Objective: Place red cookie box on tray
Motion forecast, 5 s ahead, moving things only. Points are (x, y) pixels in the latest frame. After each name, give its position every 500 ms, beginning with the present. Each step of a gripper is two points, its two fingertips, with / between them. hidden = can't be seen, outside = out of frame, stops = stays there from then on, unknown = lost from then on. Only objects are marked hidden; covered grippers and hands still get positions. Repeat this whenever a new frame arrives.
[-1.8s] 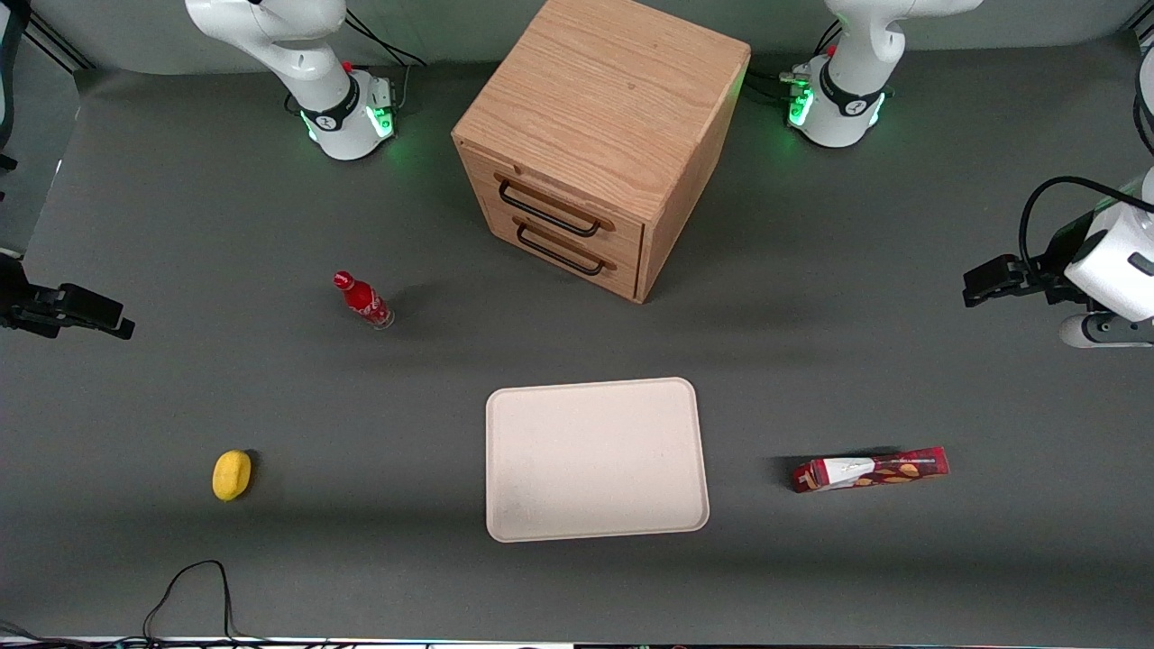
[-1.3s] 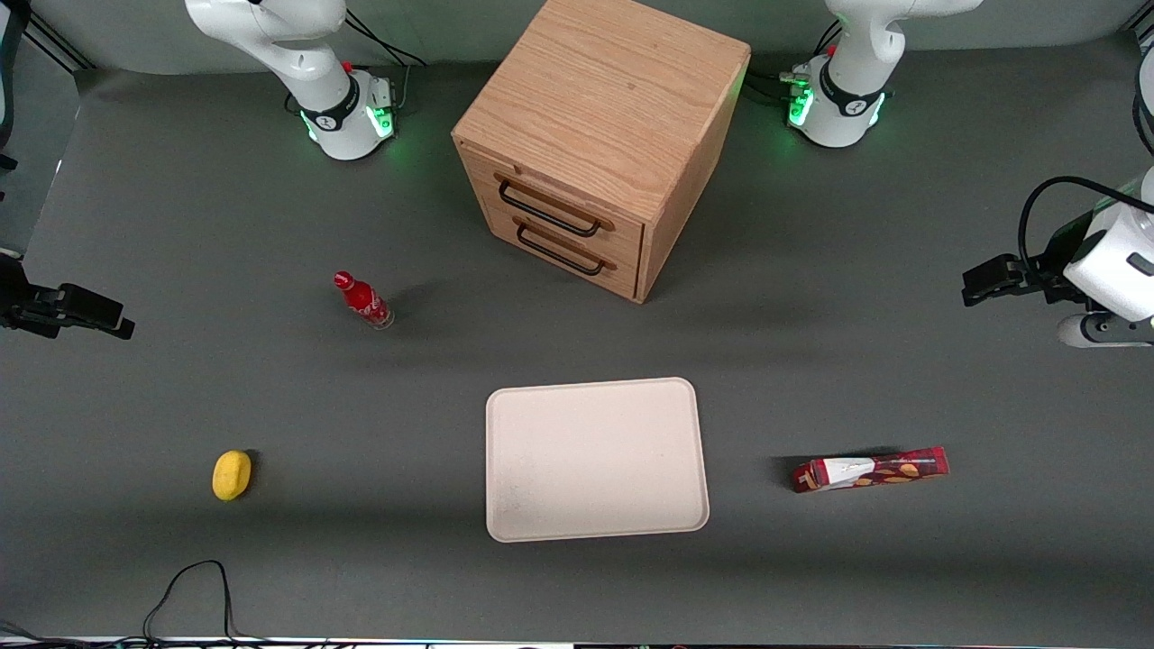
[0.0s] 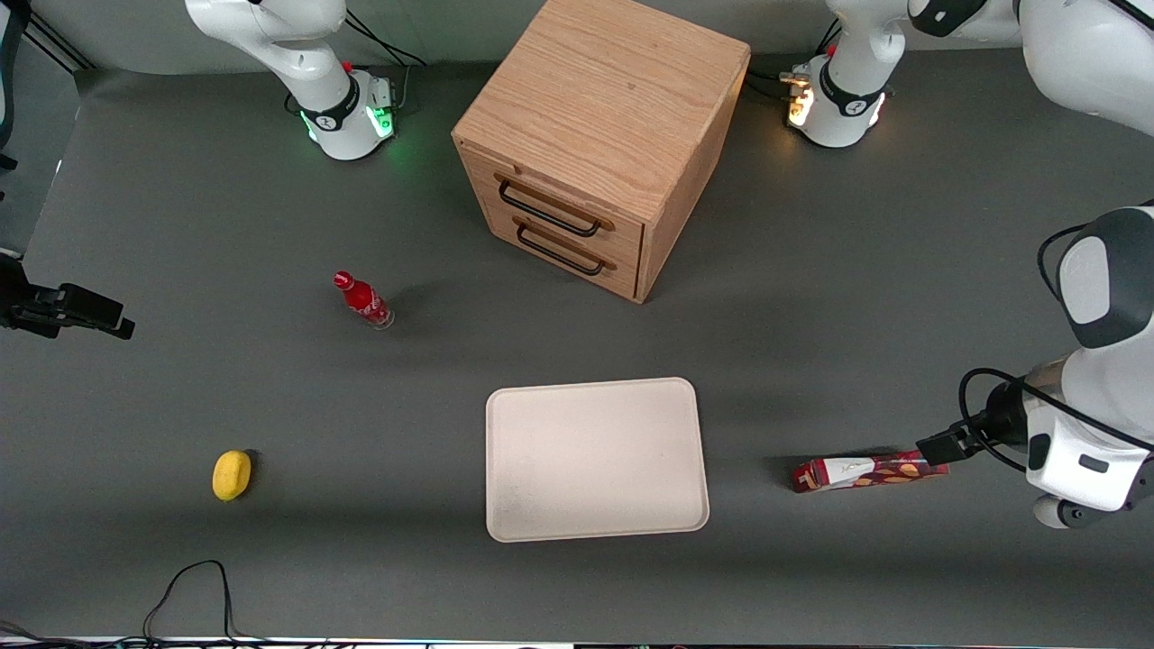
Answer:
red cookie box: (871, 471) (871, 471) (871, 471) (871, 471) (871, 471) (872, 474) (878, 479) (921, 480) (971, 446) (899, 412) (771, 369)
gripper: (923, 449)/(981, 419) (955, 470)/(958, 401) (938, 479)/(923, 413) (898, 498)/(883, 440) (884, 499)/(872, 445) (877, 482)/(873, 464) (876, 475)/(876, 473) (930, 484)/(930, 482) (1011, 438)/(1010, 436) (919, 413)/(918, 410) (748, 366)/(750, 365)

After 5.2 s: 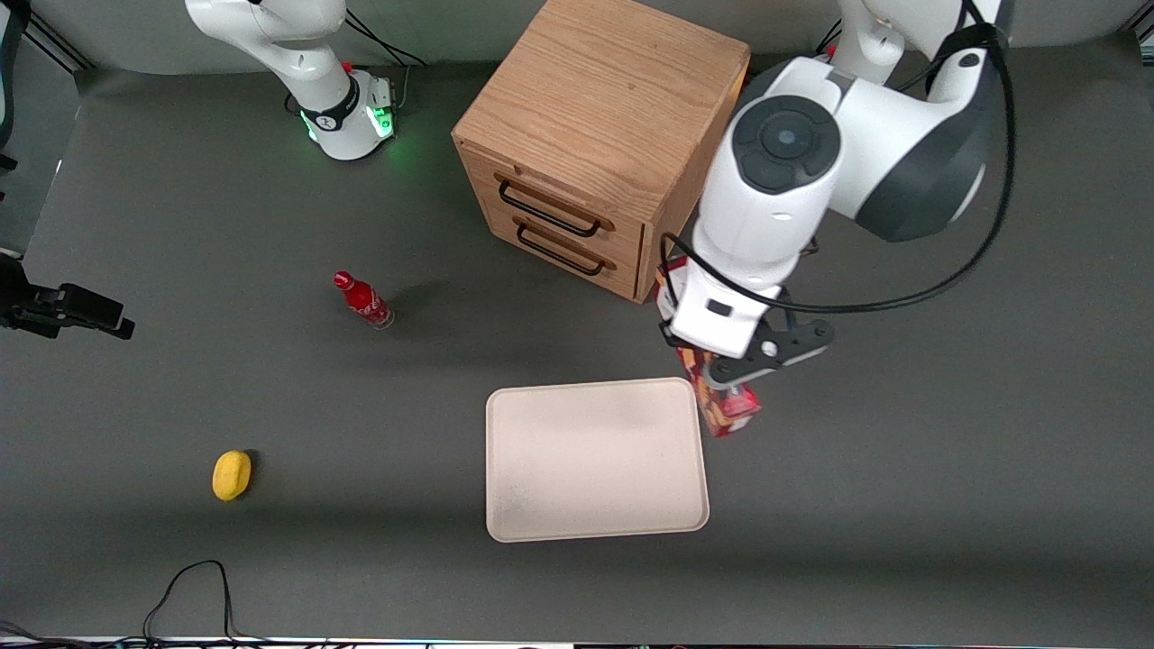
red cookie box: (707, 346) (674, 328) (674, 368) (677, 414) (678, 438) stops
gripper: (701, 344)/(703, 343) (668, 324)/(671, 324) (674, 385)/(676, 385) (677, 424)/(678, 424) (673, 439)/(675, 439) (664, 443)/(691, 442) (674, 402)/(733, 400) (738, 314)/(811, 309) (891, 291)/(967, 287) (941, 299)/(1015, 294) (975, 298)/(1050, 289)

